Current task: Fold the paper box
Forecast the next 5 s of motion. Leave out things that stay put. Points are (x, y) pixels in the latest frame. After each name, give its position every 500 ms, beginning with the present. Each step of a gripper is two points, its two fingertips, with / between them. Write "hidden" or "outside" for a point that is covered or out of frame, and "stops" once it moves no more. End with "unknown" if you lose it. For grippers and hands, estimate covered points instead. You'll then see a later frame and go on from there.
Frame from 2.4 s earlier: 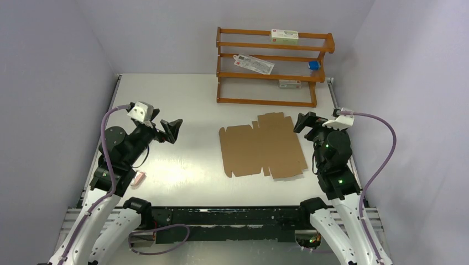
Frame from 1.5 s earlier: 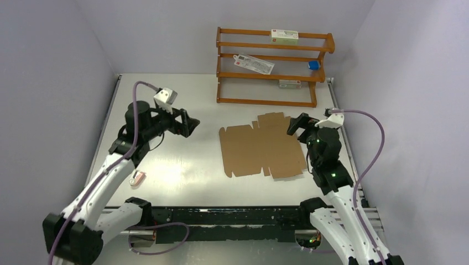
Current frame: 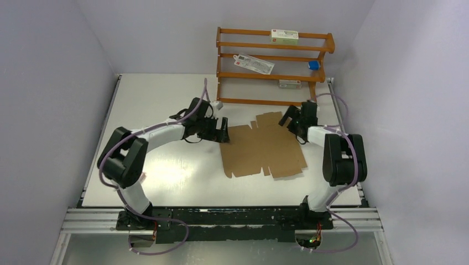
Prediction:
flat brown cardboard box blank: (263, 147) (243, 155) (239, 157) (239, 157) (235, 157) (230, 157) stops
robot's left gripper: (213, 138)/(229, 141) (193, 131)/(210, 132) (191, 130)/(206, 129) (200, 125)/(213, 124) (201, 130)/(213, 129) (192, 136)/(205, 135) (191, 139)/(200, 137) (193, 139)/(198, 138) (191, 123)/(199, 121) (197, 121)/(205, 119) (202, 122)/(207, 121)
robot's right gripper: (280, 122)/(295, 131) (234, 117)/(250, 118) (242, 114)/(258, 115) (279, 130)/(296, 138) (266, 137)/(280, 143) (250, 127)/(264, 130) (251, 124)/(266, 126) (247, 126)/(261, 126) (251, 122)/(266, 123) (253, 121)/(264, 124) (253, 123)/(258, 125)

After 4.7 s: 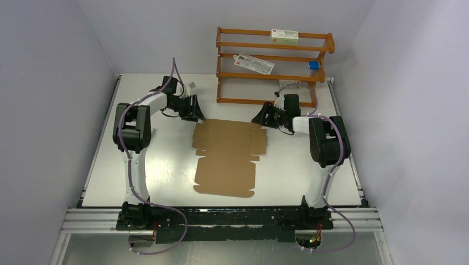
robot's left gripper: (199, 121)/(206, 119) (203, 123)/(208, 121) (204, 124)/(208, 123) (208, 126)/(210, 126) (211, 124)/(212, 124) (204, 120)/(216, 123) (188, 117)/(204, 117) (183, 152)/(197, 150) (186, 160)/(198, 157) (189, 164)/(200, 161) (192, 161)/(202, 155)
robot's right gripper: (252, 121)/(260, 124) (255, 125)/(257, 126) (255, 122)/(255, 122) (251, 121)/(251, 121) (251, 122)/(251, 122) (246, 122)/(252, 121) (253, 121)/(266, 122) (256, 141)/(268, 143) (260, 143)/(267, 146) (259, 145)/(259, 145) (259, 141)/(260, 141)

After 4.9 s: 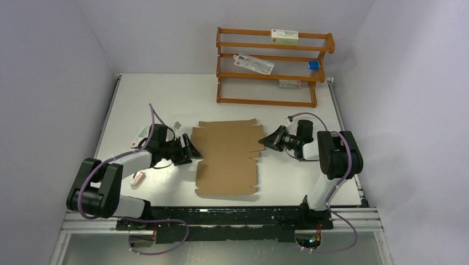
robot's left gripper: (192, 161)/(201, 156) (193, 160)/(202, 155) (193, 160)/(201, 154) (195, 157)/(199, 154) (192, 154)/(198, 150) (190, 158)/(197, 152) (194, 155)/(197, 152) (194, 152)/(196, 151) (196, 153)/(199, 151) (200, 149)/(203, 149) (200, 149)/(200, 149)

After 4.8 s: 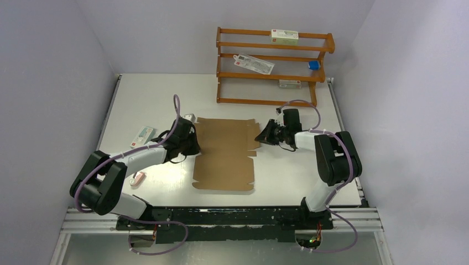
flat brown cardboard box blank: (224, 154) (221, 149) (222, 147) (222, 149) (223, 150) (223, 150) (223, 150) (223, 150) (224, 150) (227, 146) (228, 144)
robot's left gripper: (200, 150)/(200, 149) (195, 144)/(195, 144) (195, 142)/(195, 142) (194, 143)/(195, 142) (186, 158)/(196, 152) (186, 159)/(197, 153) (185, 146)/(192, 141) (187, 153)/(193, 149) (196, 153)/(197, 152) (200, 146)/(200, 145) (201, 145)/(201, 145)
robot's right gripper: (255, 139)/(256, 139) (259, 137)/(267, 142) (256, 145)/(263, 151) (250, 145)/(257, 151) (248, 145)/(255, 151) (248, 143)/(255, 149) (250, 143)/(258, 148) stops

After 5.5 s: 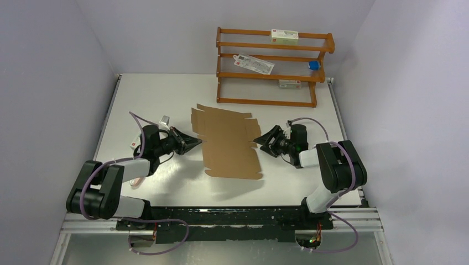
robot's left gripper: (201, 141)/(201, 140) (200, 141)/(200, 140) (196, 149)/(198, 146) (187, 160)/(195, 154) (192, 164)/(200, 159) (192, 164)/(201, 158) (194, 163)/(202, 156) (199, 166)/(203, 161) (202, 162)/(202, 162) (203, 159)/(203, 159) (203, 158)/(203, 158)
robot's right gripper: (255, 140)/(261, 147) (250, 142)/(256, 150) (246, 143)/(252, 151) (246, 145)/(251, 151) (247, 148)/(249, 151) (248, 148)/(248, 148) (250, 144)/(250, 144) (250, 145)/(250, 145) (253, 149)/(254, 151) (258, 146)/(261, 151) (256, 144)/(258, 149)

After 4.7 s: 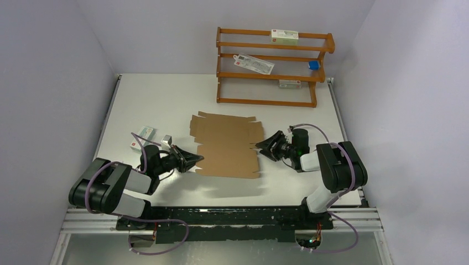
robot's left gripper: (203, 158)/(203, 158) (203, 159)/(203, 158) (203, 161)/(203, 161) (202, 163)/(202, 163) (202, 166)/(202, 165) (198, 168)/(202, 165) (179, 151)/(190, 145) (184, 143)/(192, 138) (191, 137)/(192, 137) (196, 133)/(196, 133) (199, 128)/(200, 128)
robot's right gripper: (257, 145)/(260, 151) (255, 145)/(257, 149) (255, 145)/(255, 145) (251, 141)/(252, 141) (248, 141)/(248, 141) (248, 142)/(249, 142) (249, 142)/(250, 141) (247, 142)/(248, 142) (247, 143)/(249, 142) (238, 120)/(249, 117) (234, 114)/(246, 107)

